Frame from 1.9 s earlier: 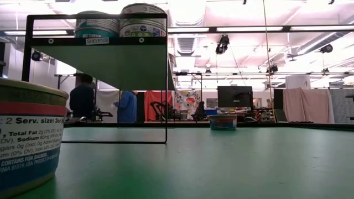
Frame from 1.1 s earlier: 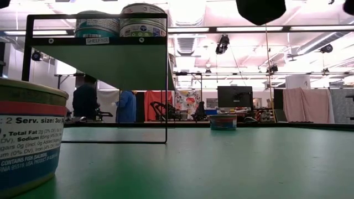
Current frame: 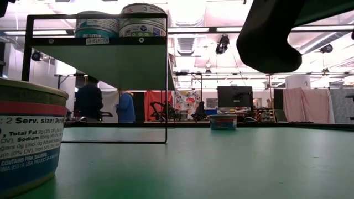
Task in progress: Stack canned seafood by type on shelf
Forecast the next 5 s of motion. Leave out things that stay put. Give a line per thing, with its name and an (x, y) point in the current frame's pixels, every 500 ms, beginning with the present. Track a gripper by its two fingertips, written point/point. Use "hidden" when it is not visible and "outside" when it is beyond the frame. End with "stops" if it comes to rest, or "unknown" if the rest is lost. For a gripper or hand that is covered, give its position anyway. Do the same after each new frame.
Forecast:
robot's right gripper: outside outside outside outside outside outside outside outside/(340, 53) outside outside outside

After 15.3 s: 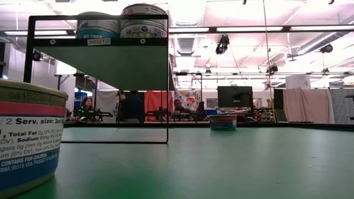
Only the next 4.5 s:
teal seafood can: hidden hidden hidden hidden hidden hidden hidden (352, 77) (262, 34) (211, 33)
robot's right gripper: outside outside outside outside outside outside outside outside (273, 21)/(266, 21) (221, 32)/(216, 29)

